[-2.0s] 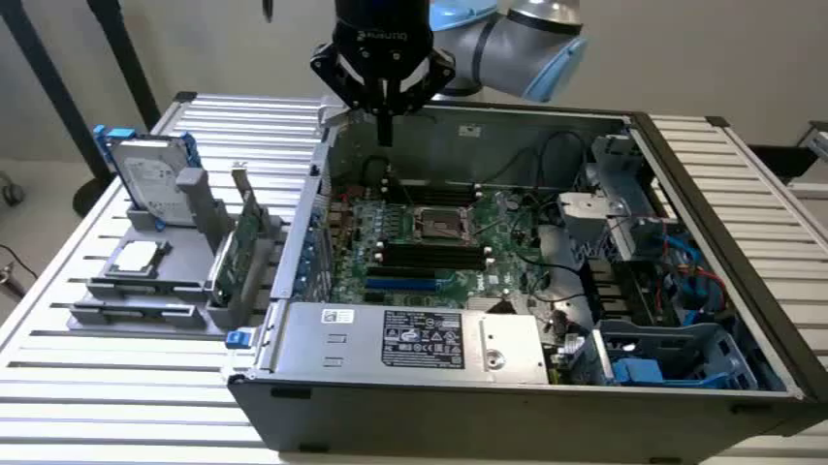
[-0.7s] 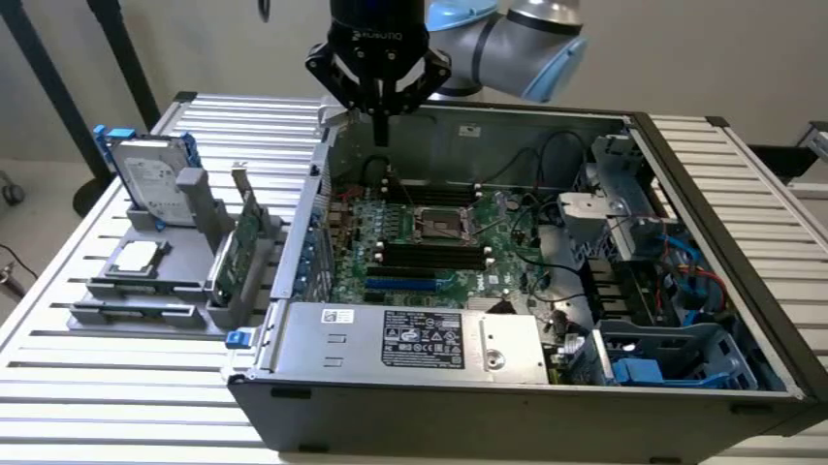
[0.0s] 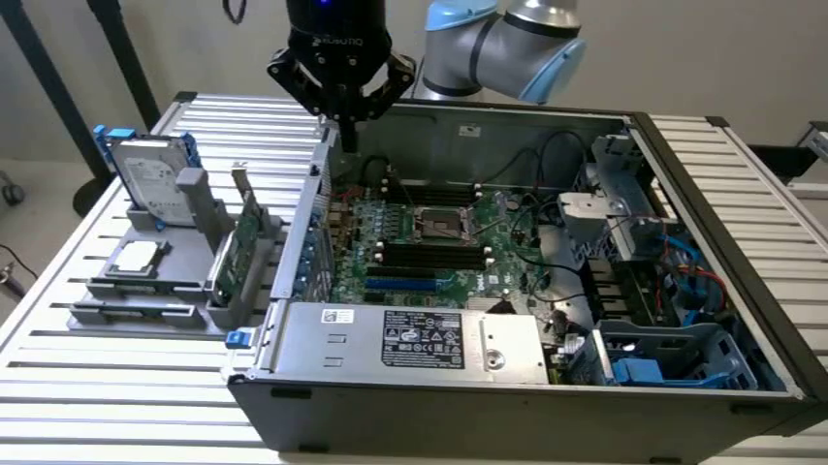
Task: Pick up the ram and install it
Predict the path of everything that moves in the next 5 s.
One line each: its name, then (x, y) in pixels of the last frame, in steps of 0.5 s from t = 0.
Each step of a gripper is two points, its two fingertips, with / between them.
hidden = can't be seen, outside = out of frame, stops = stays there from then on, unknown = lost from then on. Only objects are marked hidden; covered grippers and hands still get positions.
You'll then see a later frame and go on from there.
gripper: (353, 147)/(352, 147) (330, 151)/(330, 151) (308, 154)/(307, 154) (285, 158)/(285, 158) (264, 161)/(263, 161) (242, 165)/(241, 165) (220, 169)/(220, 169) (199, 173)/(199, 173) (178, 178)/(178, 178) (158, 182)/(157, 182) (138, 187)/(137, 187)

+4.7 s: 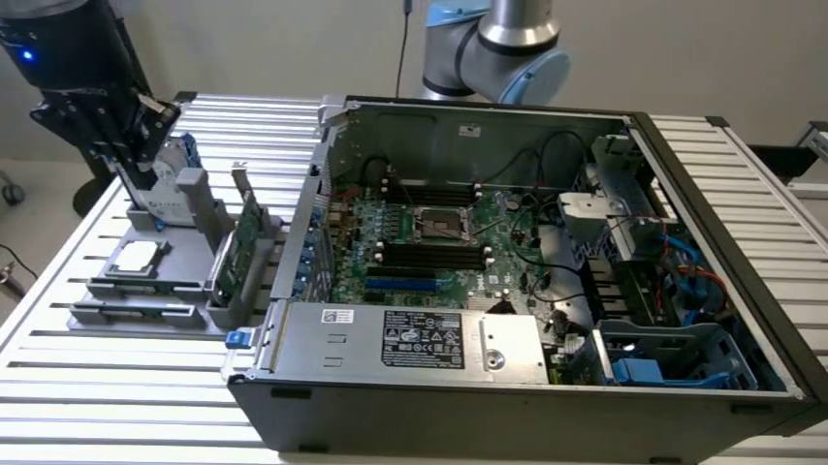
gripper: (150, 184)/(149, 184) (130, 189)/(130, 189) (111, 195)/(110, 195) (99, 205)/(99, 205) (92, 216)/(91, 216) (89, 222)/(89, 222) stops

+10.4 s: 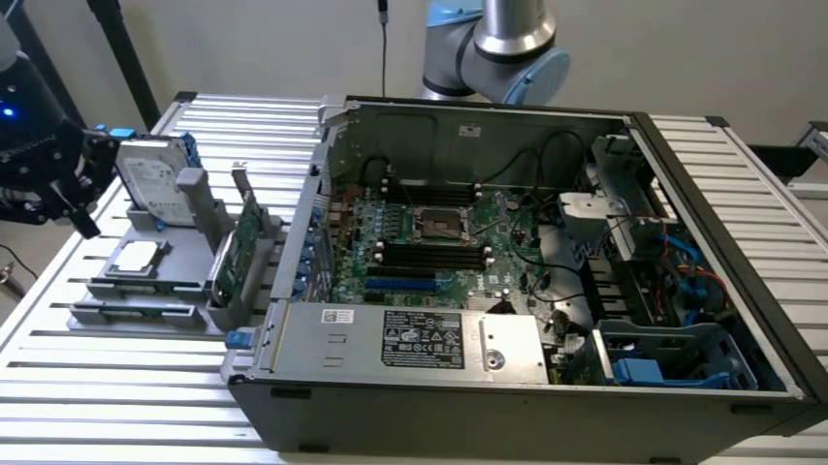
gripper: (90, 232)/(90, 233) (90, 233)/(90, 233) (90, 233)/(90, 234) (90, 234)/(90, 234) (90, 235)/(90, 235) (91, 236)/(90, 237) (89, 241)/(89, 242) (90, 245)/(89, 246) (94, 249)/(93, 250) (103, 248)/(95, 259) (112, 247)/(94, 271)

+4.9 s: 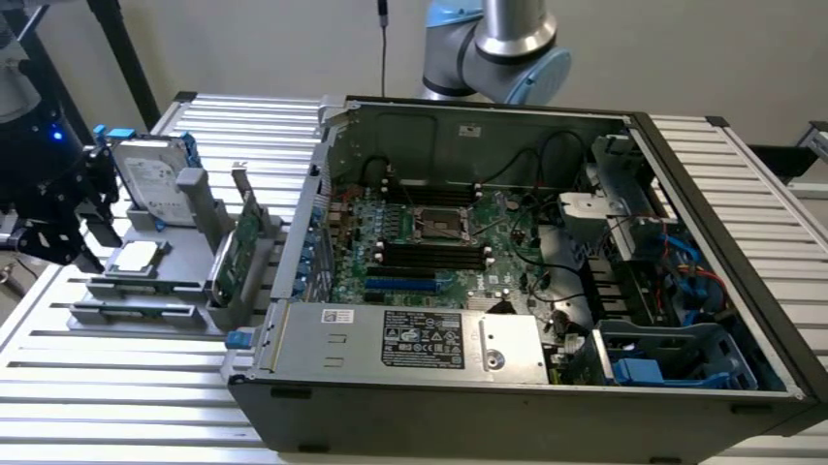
gripper: (110, 248)/(95, 268) (114, 252)/(97, 276) (117, 259)/(102, 283) (121, 265)/(105, 289) (124, 270)/(109, 294) (128, 275)/(114, 299) (131, 280)/(117, 304) (134, 285)/(121, 309) (137, 290)/(124, 314) (140, 296)/(127, 320) (141, 303)/(129, 327)

